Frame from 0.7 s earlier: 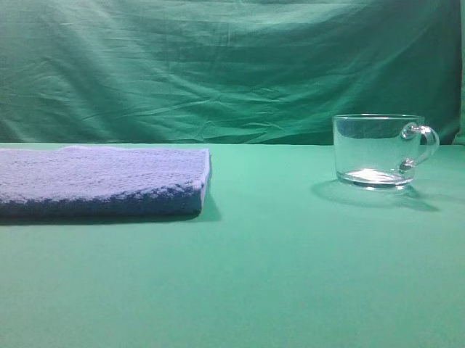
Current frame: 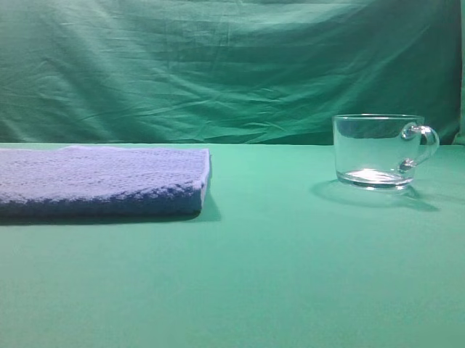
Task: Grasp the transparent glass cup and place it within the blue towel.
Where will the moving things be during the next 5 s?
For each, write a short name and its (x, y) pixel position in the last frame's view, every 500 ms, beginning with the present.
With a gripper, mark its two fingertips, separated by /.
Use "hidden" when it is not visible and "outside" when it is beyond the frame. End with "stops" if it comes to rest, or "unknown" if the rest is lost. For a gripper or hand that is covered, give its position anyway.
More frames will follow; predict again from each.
transparent glass cup: (381, 151) (381, 151) (381, 151) (381, 151) (381, 151) (381, 151) (381, 151) (359, 145) (295, 119) (129, 70) (44, 135)
black robot gripper: outside outside outside outside outside outside (408, 144)/(456, 145) (391, 141)/(422, 141) (330, 118)/(343, 118) (160, 69)/(172, 69) (67, 127)/(89, 125)

